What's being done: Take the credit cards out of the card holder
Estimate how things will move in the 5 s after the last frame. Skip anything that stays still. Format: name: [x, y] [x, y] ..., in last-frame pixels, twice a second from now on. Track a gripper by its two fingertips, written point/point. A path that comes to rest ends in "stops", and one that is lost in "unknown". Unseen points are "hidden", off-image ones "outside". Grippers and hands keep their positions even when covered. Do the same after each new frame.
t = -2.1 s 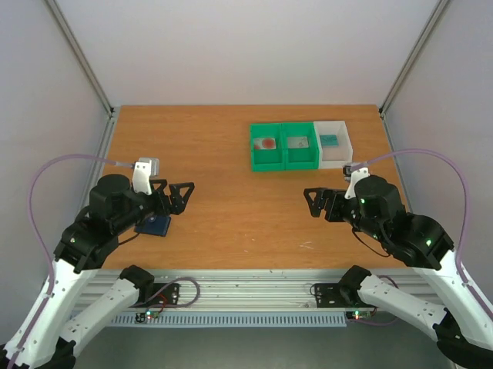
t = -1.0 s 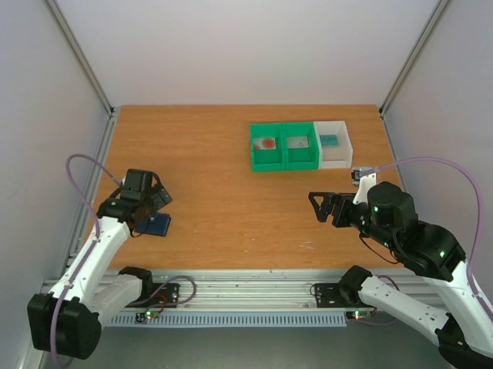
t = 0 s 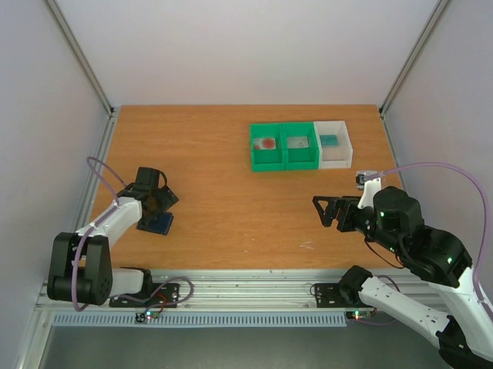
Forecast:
dark blue card holder: [156, 223] [174, 223] [192, 222] [210, 222] [210, 222] [214, 222] [225, 225] [233, 228] [235, 231] stops
robot's left gripper: [151, 216]/[173, 199] [172, 211]/[194, 196] [205, 212]/[227, 200] [193, 205]/[214, 197] [190, 224]/[201, 218] [200, 220]/[204, 217] [214, 218]/[214, 217] [223, 221]/[224, 220] stops
robot's right gripper: [311, 204]/[341, 190] [310, 203]/[339, 189] [310, 203]/[340, 189] [313, 205]/[342, 191] [314, 206]/[343, 192] [309, 207]/[336, 193] [277, 219]/[289, 214] [248, 228]/[257, 224] [234, 232]/[244, 228] [233, 230]/[241, 226] [237, 227]/[239, 226]

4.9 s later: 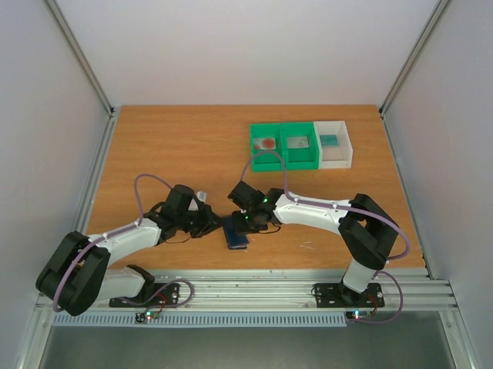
dark blue card holder: [235, 232] [236, 231] [240, 231] [244, 231] [234, 230] [227, 231] [223, 234] [233, 235] [237, 235] stops
robot's left gripper: [224, 223]/[225, 222] [224, 223]/[225, 222] [223, 224]/[226, 222] [215, 223]/[229, 215] [211, 225]/[226, 218] [211, 227]/[225, 221] [211, 227]/[224, 222] [214, 229]/[221, 226] [221, 228]/[224, 227] stops
robot's right gripper: [237, 227]/[239, 226] [239, 226]/[239, 226] [249, 224]/[249, 224] [254, 223]/[254, 223] [238, 219]/[238, 219] [234, 221]/[234, 221] [231, 221]/[231, 221] [261, 236]/[261, 236] [266, 235]/[271, 233] [257, 229]/[266, 225] [240, 236]/[250, 233]

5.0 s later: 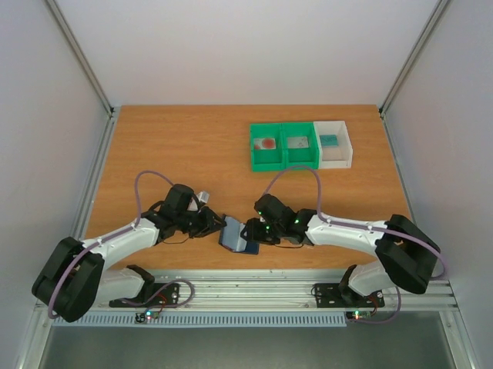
dark blue card holder: [239, 235] [240, 236] [241, 237] [242, 238] [244, 240] [254, 240] [250, 240] [257, 244] [258, 244] [261, 245] [264, 245]
robot's left gripper: [223, 226]/[227, 225] [226, 226]/[229, 224] [226, 227]/[229, 225] [226, 226]/[228, 224] [222, 228]/[226, 226] [217, 230]/[223, 227] [219, 230]/[227, 227] [218, 235]/[226, 231] [229, 239]/[237, 236] [240, 238]/[246, 234] [247, 236]/[249, 232]
robot's right gripper: [240, 236]/[250, 232] [244, 238]/[249, 236] [228, 231]/[241, 227] [224, 234]/[237, 231] [234, 239]/[241, 238] [247, 239]/[247, 239] [250, 239]/[250, 239] [257, 243]/[257, 243] stops

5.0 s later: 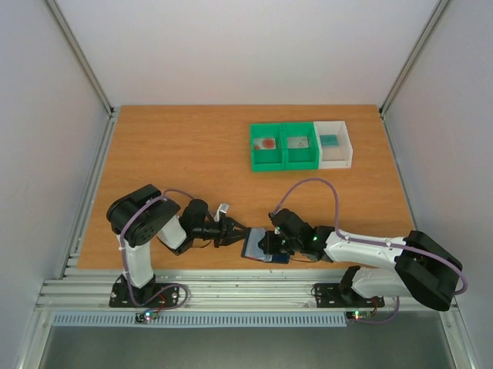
dark blue card holder: [266, 246] [246, 238] [243, 239] stops
robot's left gripper: [247, 235]/[250, 232] [238, 229]/[240, 226] [219, 228]/[224, 226] [229, 236]/[232, 235] [241, 235]/[244, 234] [247, 234]/[251, 233] [244, 231]/[247, 230] [224, 224]/[229, 221] [218, 234]/[227, 230] [219, 235]/[229, 231] [220, 237]/[229, 234]
robot's right gripper: [258, 243]/[258, 243] [245, 236]/[245, 236] [241, 237]/[241, 237] [241, 238]/[242, 237] [247, 236]/[252, 232] [249, 234]/[252, 232] [244, 238]/[247, 235] [235, 239]/[238, 237] [240, 240]/[243, 239] stops

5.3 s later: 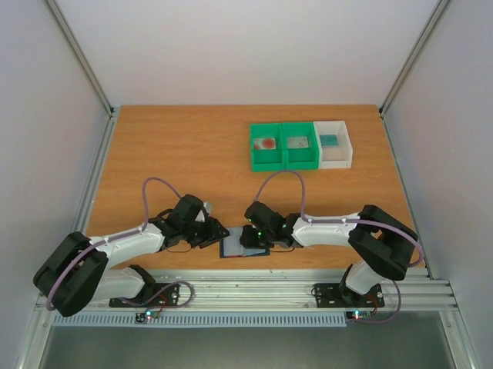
robot's left gripper: [221, 238]/[229, 234] [221, 239]/[229, 235] [222, 239]/[230, 236] [224, 236]/[232, 232] [226, 235]/[235, 230] [229, 236]/[238, 231] [232, 237]/[241, 232] [222, 240]/[234, 234] [223, 239]/[235, 234] [227, 237]/[238, 232] [223, 239]/[236, 233]

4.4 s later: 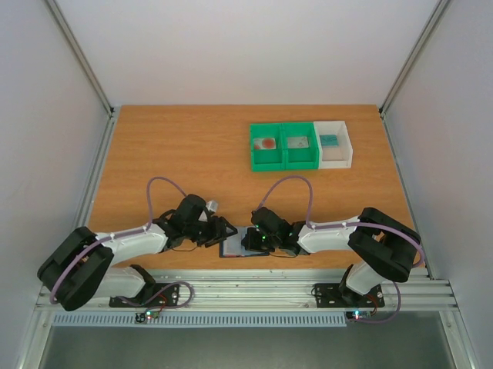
robot's left gripper: [227, 237]/[237, 232] [224, 238]/[236, 233] [224, 240]/[237, 234] [227, 239]/[238, 233] [230, 237]/[236, 233] [236, 236]/[241, 233] [240, 237]/[248, 234] [246, 238]/[255, 234] [247, 238]/[254, 235] [242, 237]/[248, 235] [241, 238]/[247, 236]
robot's right gripper: [242, 241]/[242, 241] [242, 241]/[242, 241] [242, 241]/[242, 241] [242, 241]/[242, 241] [241, 241]/[244, 240] [246, 239]/[248, 238] [258, 235]/[261, 233] [269, 233]/[273, 231] [270, 232]/[275, 230] [263, 234]/[266, 232] [260, 239]/[262, 238]

